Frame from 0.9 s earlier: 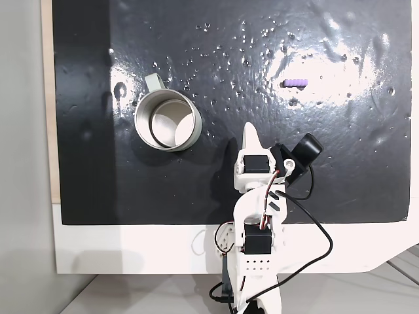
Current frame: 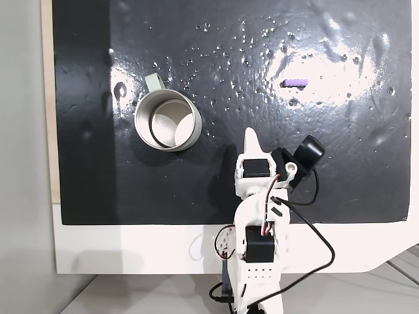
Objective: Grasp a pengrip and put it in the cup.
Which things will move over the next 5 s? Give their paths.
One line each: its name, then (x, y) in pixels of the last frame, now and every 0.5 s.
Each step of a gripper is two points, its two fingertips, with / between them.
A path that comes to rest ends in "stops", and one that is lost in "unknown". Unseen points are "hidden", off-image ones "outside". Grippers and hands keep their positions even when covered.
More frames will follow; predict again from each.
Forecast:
purple pen grip: (296, 83) (296, 83) (296, 83) (296, 83) (296, 83) (295, 85) (293, 94) (306, 91) (329, 78) hidden hidden
gripper: (255, 131)/(255, 131) (281, 115)/(281, 115) (305, 92)/(307, 74) (305, 96)/(308, 58) (296, 102)/(298, 74) (295, 98)/(296, 71) (295, 98)/(296, 91) (307, 90)/(307, 89) (331, 77)/(332, 75) (284, 82)/(284, 81) (199, 110)/(199, 109)

